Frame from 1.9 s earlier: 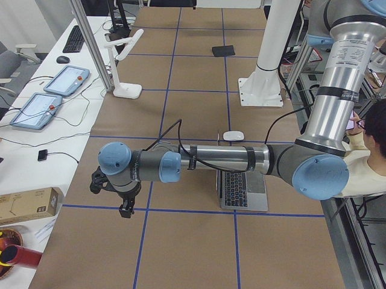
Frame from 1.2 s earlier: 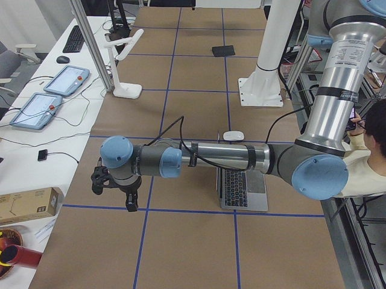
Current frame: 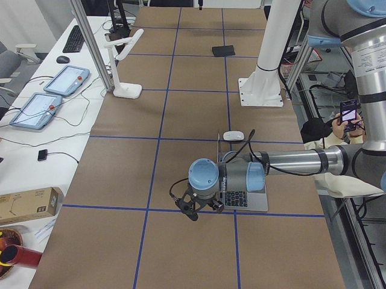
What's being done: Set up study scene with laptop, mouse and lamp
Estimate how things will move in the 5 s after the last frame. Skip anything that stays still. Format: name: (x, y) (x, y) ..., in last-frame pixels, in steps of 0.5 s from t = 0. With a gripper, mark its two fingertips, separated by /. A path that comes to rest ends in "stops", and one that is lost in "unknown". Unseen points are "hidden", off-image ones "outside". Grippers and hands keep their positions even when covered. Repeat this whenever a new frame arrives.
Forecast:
grey laptop: (239, 180) (239, 180) (239, 180) (239, 180) (239, 180) (239, 180) (238, 179) (236, 178) (226, 165) (211, 145) (193, 122)
robot's left gripper: (215, 208)/(198, 193) (223, 204)/(204, 193) (221, 191)/(201, 182) (223, 179)/(205, 172) (226, 168)/(207, 162) (227, 163)/(210, 157) (220, 160)/(217, 159) (222, 153)/(221, 152) (215, 139)/(214, 138) (197, 116)/(196, 115) (183, 94)/(182, 94)
robot's right gripper: (201, 10)/(200, 5) (202, 10)/(201, 4) (205, 9)/(203, 4) (205, 9)/(204, 4) (206, 9)/(205, 4) (206, 9)/(205, 4) (207, 9)/(205, 4) (208, 9)/(206, 4) (209, 9)/(208, 4) (212, 9)/(210, 4) (214, 9)/(212, 4)

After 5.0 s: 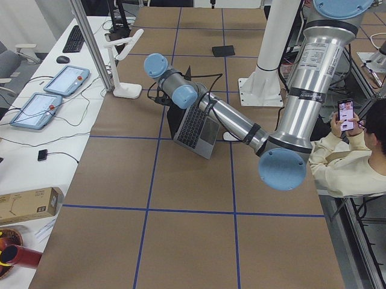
grey laptop: (193, 122) (178, 105) (170, 94) (168, 91) (167, 89) (172, 88) (166, 89) (160, 91) (157, 92) stops
robot's left gripper: (183, 94)/(182, 94) (165, 77)/(164, 77) (157, 66)/(156, 66) (154, 60)/(153, 60) (158, 58)/(157, 58) (163, 58)/(162, 58) (155, 64)/(154, 63) (150, 69)/(149, 68) (150, 71)/(149, 71) (152, 73)/(150, 72) (153, 74)/(145, 69)

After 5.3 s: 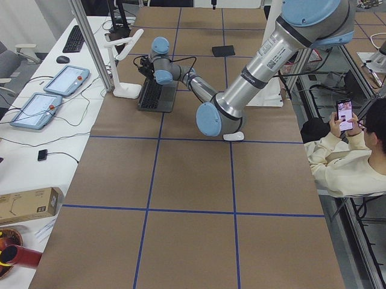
robot's left gripper: (156, 77)/(146, 70) (156, 82)/(146, 72) (151, 96)/(142, 84) (150, 121)/(145, 107) (150, 146)/(150, 130) (158, 166)/(160, 150) stops
robot's right gripper: (215, 10)/(213, 5) (212, 10)/(211, 5) (208, 13)/(207, 8) (206, 15)/(205, 11) (208, 21)/(207, 19) (211, 27)/(209, 27) (218, 36)/(216, 36) (220, 41)/(219, 40) (219, 45)/(218, 44) (220, 49)/(219, 47) (219, 50)/(219, 48)

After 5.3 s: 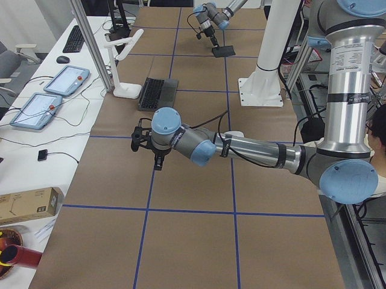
black mouse pad: (223, 51) (224, 52) (224, 52) (223, 52) (220, 51) (206, 49) (193, 48) (181, 48) (179, 46) (177, 47) (177, 59)
robot's left gripper: (158, 166)/(161, 149) (157, 166)/(160, 150) (157, 167)/(160, 150) (157, 167)/(160, 150) (157, 169)/(161, 152) (157, 170)/(161, 153) (157, 172)/(161, 156) stops
robot's right gripper: (219, 50)/(219, 48) (219, 51)/(219, 49) (220, 52)/(220, 51) (220, 51)/(220, 51) (216, 45)/(216, 45) (204, 43)/(204, 43) (190, 44)/(190, 44) (179, 42)/(179, 42) (178, 40)/(178, 40) stops

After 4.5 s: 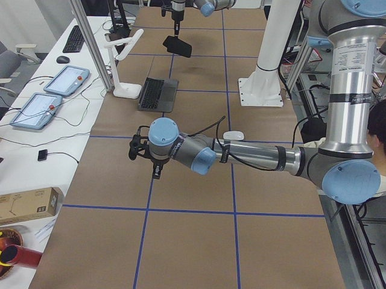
black mouse pad: (177, 46) (177, 58) (177, 68) stops
robot's left gripper: (157, 174)/(160, 157) (157, 174)/(160, 157) (157, 174)/(160, 157) (158, 170)/(160, 151) (169, 155)/(169, 138) (187, 146)/(184, 130) (201, 142)/(198, 128) (215, 143)/(212, 130) (227, 144)/(224, 132) (234, 143)/(232, 132) (236, 141)/(235, 132)
robot's right gripper: (177, 40)/(177, 40) (176, 42)/(176, 40) (177, 43)/(177, 36) (180, 44)/(179, 37) (187, 43)/(185, 35) (195, 37)/(192, 29) (200, 32)/(196, 25) stops

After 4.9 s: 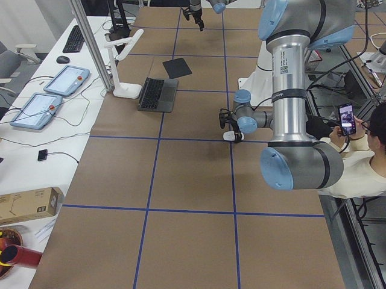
white computer mouse: (233, 136) (230, 128) (226, 119) (213, 94) (201, 73) (192, 64) (187, 62) (184, 66) (182, 69) stops
robot's left gripper: (236, 143)/(234, 132) (237, 138)/(235, 130) (228, 124)/(227, 116) (213, 93)/(212, 85) (204, 79)/(203, 71) (194, 68)/(193, 61) (188, 66)/(187, 59) (185, 67)/(184, 60) (185, 67)/(184, 58) (187, 63)/(186, 52) (193, 66)/(193, 56)
robot's right gripper: (202, 32)/(198, 25) (202, 32)/(198, 25) (201, 29)/(197, 22) (198, 22)/(196, 15) (198, 19)/(196, 13) (196, 19)/(194, 13) (196, 19)/(194, 13) (195, 18)/(193, 12) (195, 18)/(193, 12) (192, 15)/(190, 10) (189, 15)/(187, 9)

